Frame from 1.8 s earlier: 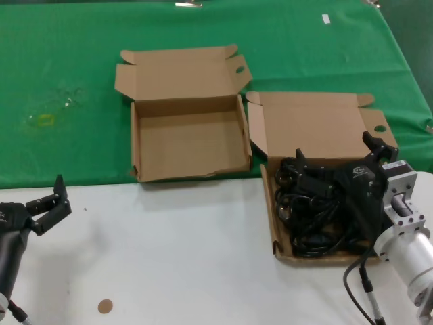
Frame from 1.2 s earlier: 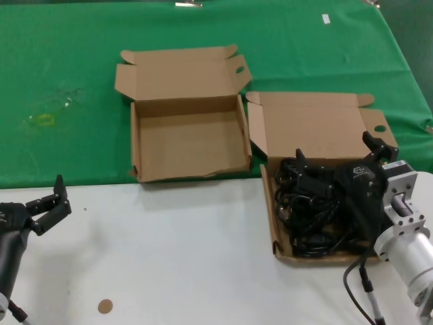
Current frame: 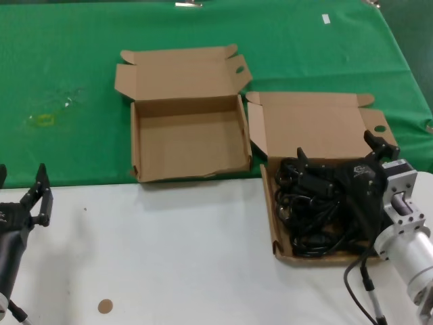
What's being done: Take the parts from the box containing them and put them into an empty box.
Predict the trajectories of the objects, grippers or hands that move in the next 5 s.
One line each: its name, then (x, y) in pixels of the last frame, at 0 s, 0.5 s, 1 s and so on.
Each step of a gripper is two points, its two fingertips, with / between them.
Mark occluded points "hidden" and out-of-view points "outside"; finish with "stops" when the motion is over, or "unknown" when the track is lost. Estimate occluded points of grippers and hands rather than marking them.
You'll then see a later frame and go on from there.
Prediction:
bundled black power cord: (323, 201) (323, 201) (323, 201) (323, 201) (323, 201) (324, 202) (324, 203) (325, 201) (319, 186) (273, 144) (217, 120)
robot's left gripper: (3, 173)/(47, 170) (18, 169)/(33, 168) (23, 168)/(29, 168) stops
robot's right gripper: (303, 152)/(367, 135) (308, 139)/(372, 112) (315, 160)/(357, 100) (347, 216)/(346, 143) (364, 227)/(344, 162) (352, 227)/(332, 168) (345, 223)/(330, 182) (343, 216)/(335, 194) (342, 199)/(339, 188) (299, 140)/(297, 130) (227, 126)/(225, 116)

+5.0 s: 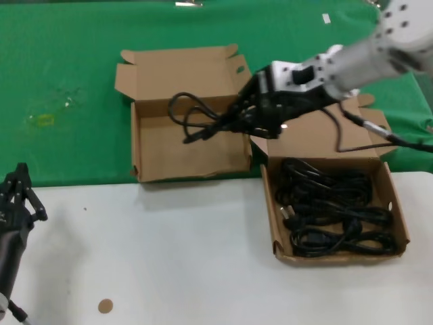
bundled black power cord: (217, 120) (207, 121) (196, 123) (187, 131) (183, 143) stops
robot's left gripper: (24, 168)/(28, 168) (24, 168)/(28, 168) (24, 168)/(28, 168) (24, 168)/(28, 168) (24, 168)/(28, 168) (22, 168)/(30, 168) (16, 169)/(36, 168) outside/(50, 171) outside/(58, 174) outside/(61, 176) outside/(61, 176)
robot's right gripper: (227, 126)/(225, 116) (178, 127)/(176, 118) (189, 130)/(188, 121) (197, 128)/(195, 115) (195, 127)/(191, 100) (198, 137)/(192, 87) (184, 148)/(191, 90) (186, 150)/(212, 96) (211, 150)/(253, 107) (254, 152)/(308, 122) (301, 155)/(364, 138)

